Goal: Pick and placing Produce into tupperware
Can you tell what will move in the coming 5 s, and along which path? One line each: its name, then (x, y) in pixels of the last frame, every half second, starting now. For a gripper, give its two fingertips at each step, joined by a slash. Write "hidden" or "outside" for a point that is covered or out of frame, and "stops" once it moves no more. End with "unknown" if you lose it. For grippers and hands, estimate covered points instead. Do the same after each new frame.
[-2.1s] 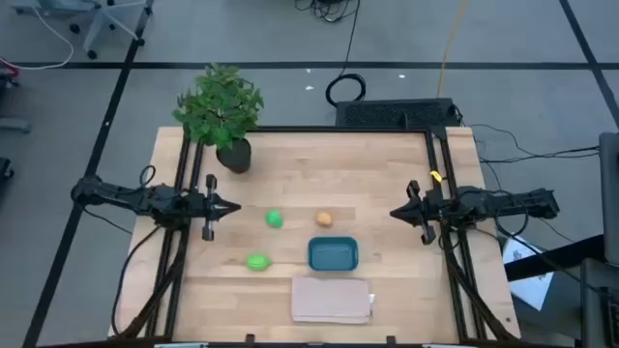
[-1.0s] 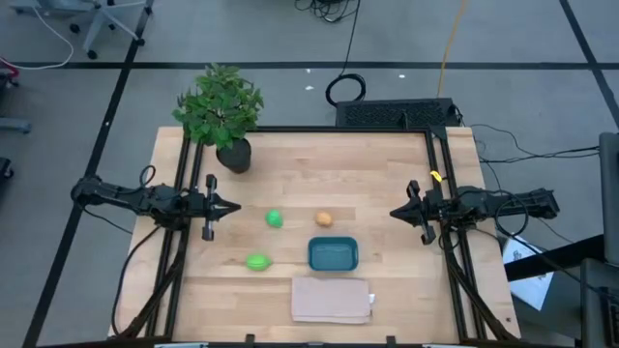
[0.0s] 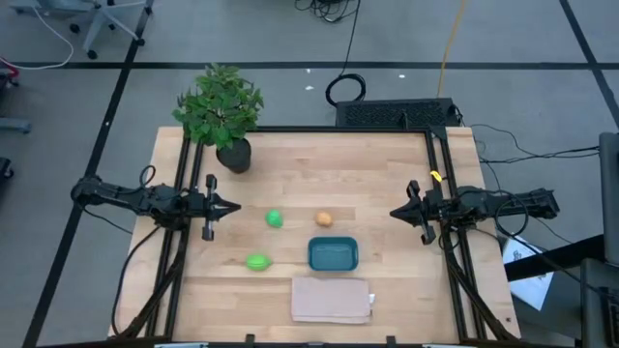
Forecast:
robot's left gripper: (241, 207)/(241, 208) (241, 207)/(241, 208) (241, 207)/(241, 208) (239, 203)/(239, 205) (236, 200)/(236, 201) (240, 204)/(240, 205) (243, 206)/(243, 207) (242, 212)/(242, 214) (247, 229)/(247, 231) (249, 242)/(249, 243) (252, 244)/(252, 257)

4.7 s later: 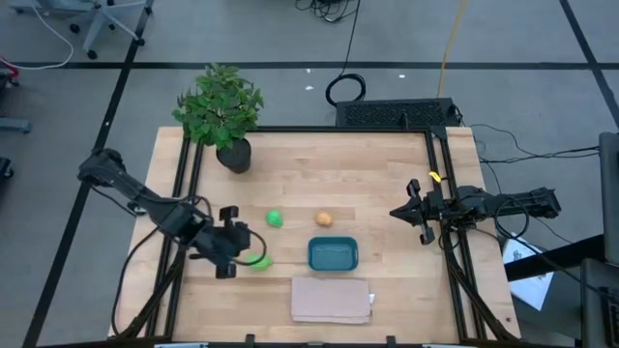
light green toy fruit: (257, 262) (257, 262) hidden hidden hidden hidden hidden hidden hidden hidden (263, 228)
robot's left gripper: (250, 244)/(250, 247) (256, 244)/(256, 265) (262, 248)/(264, 273) (260, 249)/(261, 274) (257, 249)/(258, 273) (257, 250)/(258, 274) (258, 252)/(259, 273) (258, 255)/(258, 270) (256, 251)/(256, 266) (257, 236)/(256, 252) (258, 220)/(260, 235)

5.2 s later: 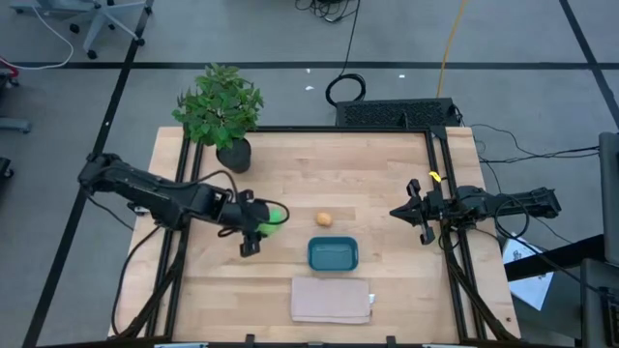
light green toy fruit: (268, 226) (283, 230) (305, 241) hidden hidden hidden hidden hidden hidden hidden hidden
robot's left gripper: (266, 220)/(267, 235) (283, 223)/(283, 239) (305, 232)/(304, 248) (320, 228)/(320, 244) (325, 236)/(325, 253) (329, 245)/(329, 261) (330, 246)/(330, 262) (326, 244)/(327, 260) (329, 245)/(330, 261) (325, 245)/(327, 260) (324, 247)/(325, 262)

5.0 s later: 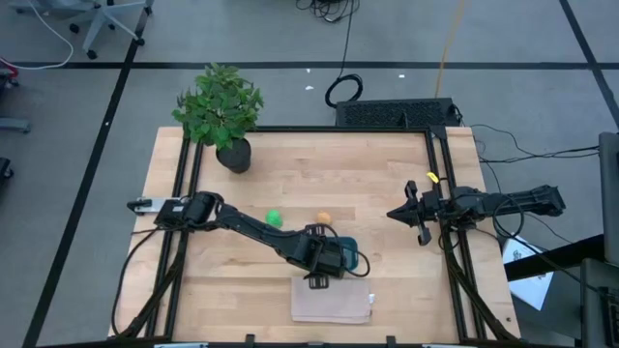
robot's left gripper: (324, 247)/(325, 262) (323, 249)/(324, 264) (324, 247)/(324, 262) (320, 247)/(321, 262) (319, 245)/(320, 264) (324, 244)/(324, 263) (320, 233)/(320, 253) (319, 234)/(319, 234) (314, 229)/(314, 230) (296, 226)/(296, 226) (298, 238)/(298, 238)

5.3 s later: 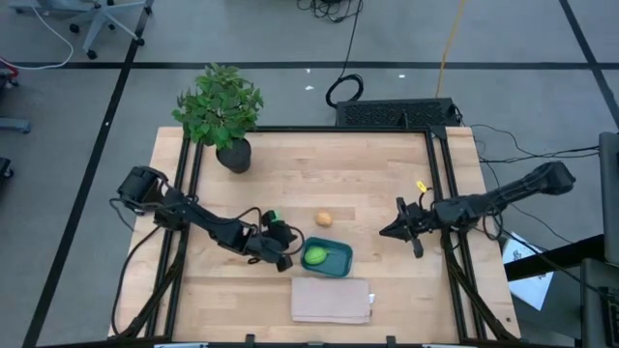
robot's left gripper: (297, 237)/(297, 237) (300, 240)/(300, 240) (302, 245)/(302, 245) (302, 249)/(302, 249) (303, 253)/(303, 253) (305, 259)/(305, 259) (306, 261)/(307, 261) (304, 258)/(304, 258) (294, 250)/(294, 250) (277, 232)/(277, 232) (256, 229)/(256, 229)
robot's right gripper: (380, 233)/(380, 233) (377, 249)/(377, 249) (364, 257)/(364, 257) (359, 260)/(359, 260) (357, 257)/(357, 257) (355, 254)/(355, 254) (355, 253)/(355, 253) (355, 253)/(355, 253) (359, 251)/(359, 251) (367, 241)/(367, 241) (370, 229)/(370, 229)

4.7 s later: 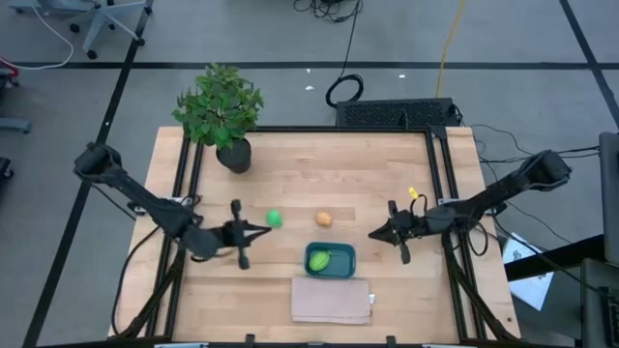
robot's left gripper: (272, 229)/(272, 229) (248, 231)/(248, 231) (247, 216)/(247, 216) stops
robot's right gripper: (368, 236)/(368, 236) (370, 223)/(370, 223) (369, 219)/(369, 219) (365, 210)/(365, 209) (361, 201)/(363, 190) (357, 198)/(360, 183) (349, 205)/(352, 191) (335, 205)/(340, 192) (329, 211)/(335, 196) (323, 217)/(330, 201) (319, 218)/(326, 203)

